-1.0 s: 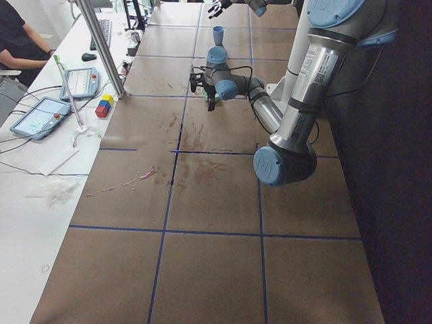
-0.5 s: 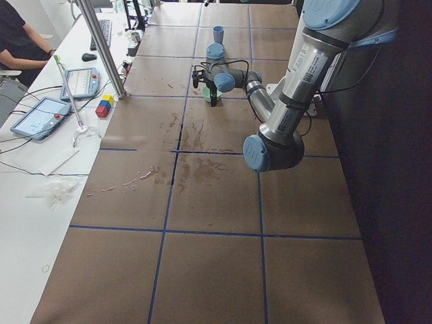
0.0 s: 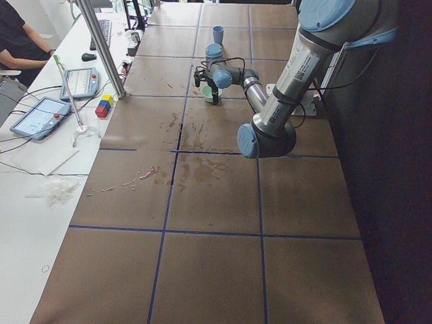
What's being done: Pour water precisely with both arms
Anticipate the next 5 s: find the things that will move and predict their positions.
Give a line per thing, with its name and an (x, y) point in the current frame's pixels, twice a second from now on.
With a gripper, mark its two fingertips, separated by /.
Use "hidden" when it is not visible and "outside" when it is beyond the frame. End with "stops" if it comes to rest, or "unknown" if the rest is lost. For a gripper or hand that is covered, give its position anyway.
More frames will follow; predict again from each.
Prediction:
light green bowl: (212, 94) (212, 94) (212, 94) (212, 94) (208, 95) (204, 110) (203, 133) (204, 157) (205, 172) (206, 183) (206, 184)
robot's left gripper: (216, 105)/(215, 92) (215, 104)/(214, 94) (215, 104)/(214, 96) (215, 99)/(215, 99) (209, 98)/(209, 98) (204, 114)/(204, 113) (200, 142)/(200, 141) (199, 167)/(199, 166) (201, 184)/(201, 183) (202, 191)/(203, 190) (195, 200)/(200, 185)

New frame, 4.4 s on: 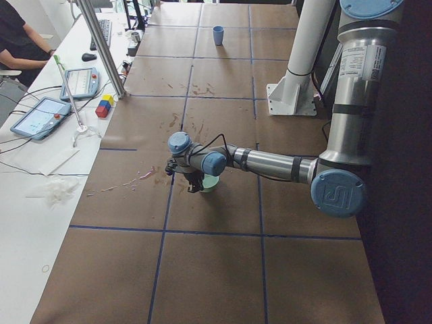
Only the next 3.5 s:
robot's left gripper: (202, 190)/(202, 189) (199, 198)/(203, 187) (183, 201)/(189, 182) (177, 211)/(182, 189) (185, 221)/(190, 198) (188, 221)/(194, 199) (195, 222)/(201, 199) (195, 221)/(202, 198)
robot's right gripper: outside outside outside (220, 5)/outside (223, 4)/outside stops

